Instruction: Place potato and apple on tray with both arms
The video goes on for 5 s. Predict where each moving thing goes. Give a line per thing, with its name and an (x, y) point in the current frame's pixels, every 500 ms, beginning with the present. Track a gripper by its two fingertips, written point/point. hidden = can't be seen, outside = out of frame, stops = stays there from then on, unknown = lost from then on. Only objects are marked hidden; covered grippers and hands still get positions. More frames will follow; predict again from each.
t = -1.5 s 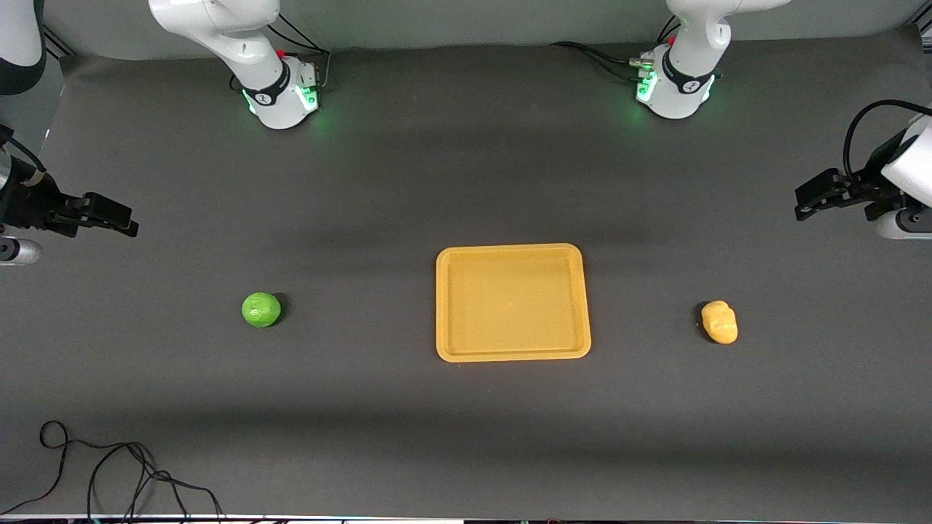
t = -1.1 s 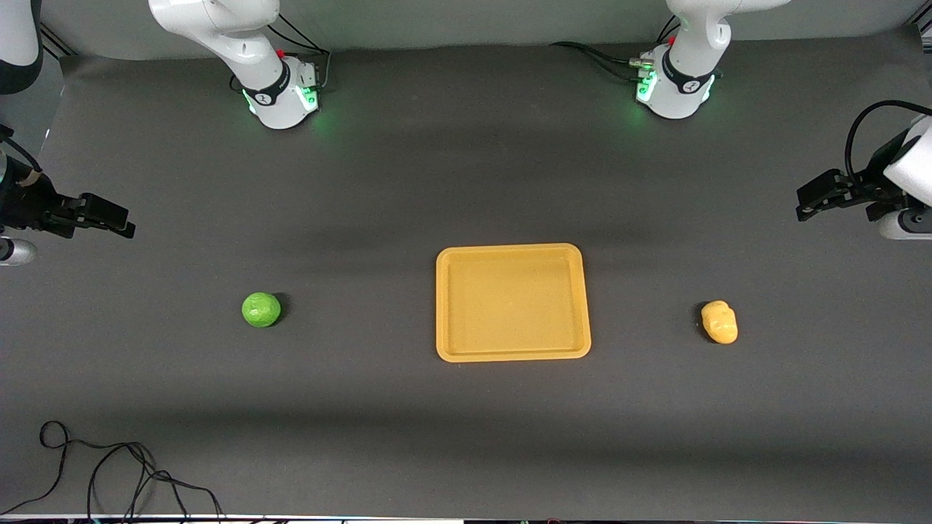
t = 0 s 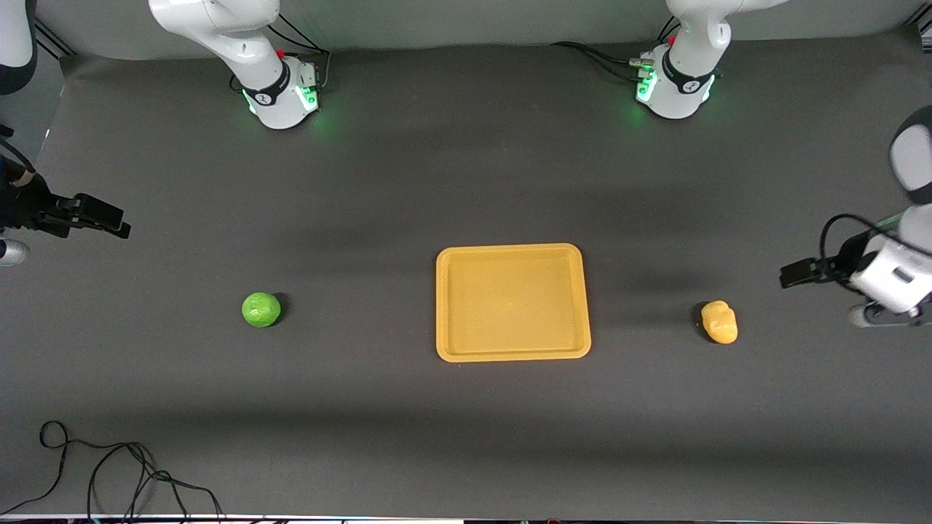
green apple: (261, 309) (261, 309) (261, 309) (261, 309) (261, 309) (259, 310) (282, 311) (354, 310) (449, 315) (503, 309) (498, 306)
yellow potato: (719, 322) (719, 322) (717, 322) (695, 313) (631, 284) hidden hidden (561, 284) stops
robot's left gripper: (783, 283)/(836, 280) (735, 313)/(779, 311) (700, 327)/(735, 326) (690, 322)/(718, 321) (578, 283)/(607, 280) (549, 281)/(576, 278) (544, 286)/(581, 282) (547, 296)/(587, 291) (637, 311)/(684, 304) (771, 267)/(826, 265) (796, 252)/(854, 252)
robot's right gripper: (71, 232)/(127, 233) (80, 237)/(135, 238) (114, 266)/(164, 267) (177, 284)/(220, 284) (225, 304)/(264, 301) (242, 310)/(275, 311) (233, 309)/(265, 311) (310, 305)/(345, 307) (436, 318)/(469, 322) (488, 312)/(518, 315) (484, 303)/(514, 308)

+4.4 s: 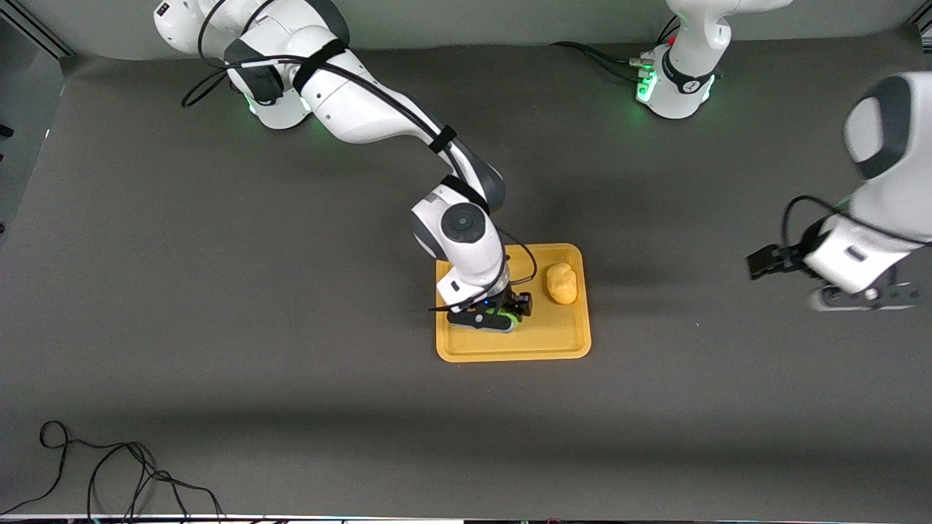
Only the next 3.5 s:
robot's left gripper: (756, 274)/(810, 272) (796, 252)/(854, 252) (796, 252)/(854, 252) (797, 251)/(855, 251) (808, 240)/(868, 239) (811, 231)/(872, 230) stops
robot's right gripper: (487, 314)/(518, 318) (484, 304)/(515, 308) (477, 303)/(514, 310) (451, 307)/(492, 318) (307, 305)/(352, 315) (165, 270)/(214, 277) (90, 225)/(142, 227) (110, 214)/(162, 214)

